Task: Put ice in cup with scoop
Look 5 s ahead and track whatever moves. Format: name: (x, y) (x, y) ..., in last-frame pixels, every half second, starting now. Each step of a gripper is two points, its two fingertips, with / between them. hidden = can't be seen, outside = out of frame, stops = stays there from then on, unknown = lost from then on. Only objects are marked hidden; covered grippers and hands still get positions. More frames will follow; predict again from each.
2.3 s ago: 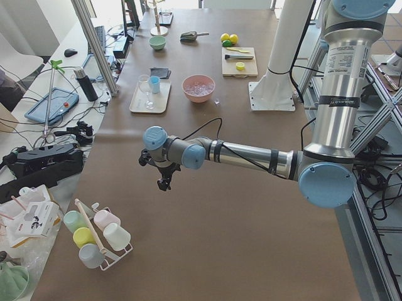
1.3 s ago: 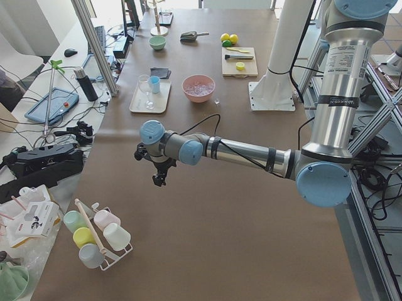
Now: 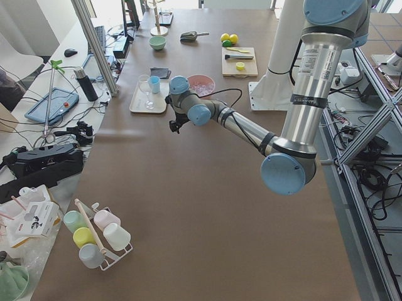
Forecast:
robot's left gripper: (180, 130)/(195, 124) (181, 127)/(197, 124) (185, 125)/(201, 123) (190, 124)/(205, 123) (191, 119)/(206, 120) (194, 113)/(208, 113) (195, 110)/(209, 111) (195, 107)/(209, 108) stops
robot's right gripper: (202, 8)/(203, 2) (202, 14)/(203, 9) (201, 21)/(202, 16) (201, 26)/(202, 21) (202, 33)/(203, 28) (203, 37)/(204, 32) (205, 38)/(205, 34) (205, 39)/(205, 36) (205, 39)/(205, 37) (205, 35)/(205, 34) (201, 27)/(200, 26)

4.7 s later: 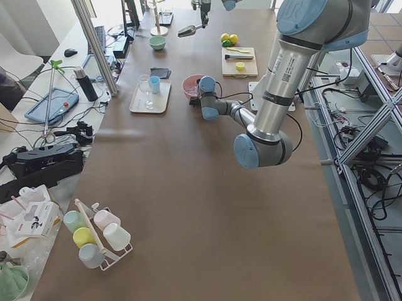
metal scoop: (188, 31) (186, 30) (185, 29) (185, 29) (189, 35) (193, 41) (195, 49) (196, 55) (195, 60) (195, 65) (196, 69)
robot's right gripper: (204, 31)/(203, 29) (200, 26)/(199, 25) (199, 24)/(197, 23) (197, 20)/(195, 19) (199, 22)/(196, 22) (200, 27)/(197, 26) (201, 32)/(197, 32) (201, 38)/(198, 38) (199, 40)/(196, 39) (198, 46)/(195, 46) (199, 52)/(196, 52)

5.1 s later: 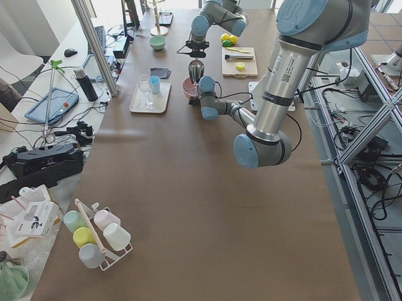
metal scoop: (196, 70) (196, 74) (197, 78) (196, 79) (196, 81) (195, 80) (194, 80) (193, 80) (193, 79) (193, 79) (190, 74)
robot's right gripper: (199, 52)/(196, 52) (200, 56)/(196, 56) (198, 60)/(195, 59) (197, 63)/(194, 63) (198, 65)/(195, 65) (197, 68)/(194, 67) (197, 68)/(194, 68) (196, 69)/(193, 69) (197, 68)/(194, 68) stops

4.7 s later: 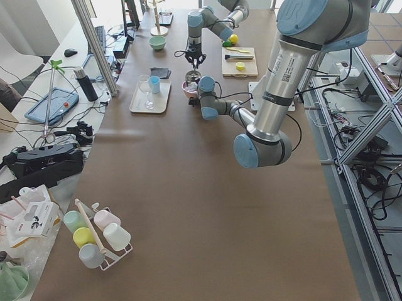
metal scoop: (193, 79) (188, 71) (182, 62) (167, 57) (159, 56) (159, 59) (157, 60) (159, 62) (161, 64) (162, 62) (165, 44)
robot's left gripper: (193, 106)/(207, 107) (193, 106)/(207, 107) (193, 106)/(207, 107) (193, 106)/(207, 107) (191, 107)/(205, 108) (188, 113)/(203, 113) (186, 115)/(201, 111) (187, 126)/(200, 118) (173, 143)/(185, 131) (158, 166)/(166, 148) (162, 214)/(167, 192)
robot's right gripper: (199, 70)/(196, 69) (199, 65)/(196, 65) (193, 55)/(190, 55) (180, 49)/(178, 48) (172, 49)/(170, 47) (174, 48)/(171, 47) (171, 48)/(169, 47) (172, 52)/(170, 51) (174, 49)/(171, 48) (172, 47)/(169, 46) (171, 39)/(168, 38)

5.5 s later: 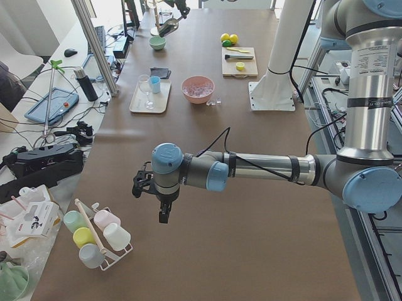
metal scoop: (169, 27) (179, 23) (188, 19) (188, 24) (188, 28) (188, 32) (189, 33) stops
robot's left gripper: (166, 219)/(170, 197) (166, 217)/(171, 194) (166, 215)/(171, 193) (166, 212)/(172, 191) (166, 211)/(172, 190) stops
robot's right gripper: (187, 20)/(185, 19) (202, 17)/(202, 16) (204, 23)/(204, 22) (203, 28)/(204, 26) (203, 34)/(203, 33) (203, 35)/(204, 34) (204, 37)/(204, 36) (204, 38)/(204, 36) (203, 32)/(204, 28) (204, 11)/(204, 6) (210, 4)/outside

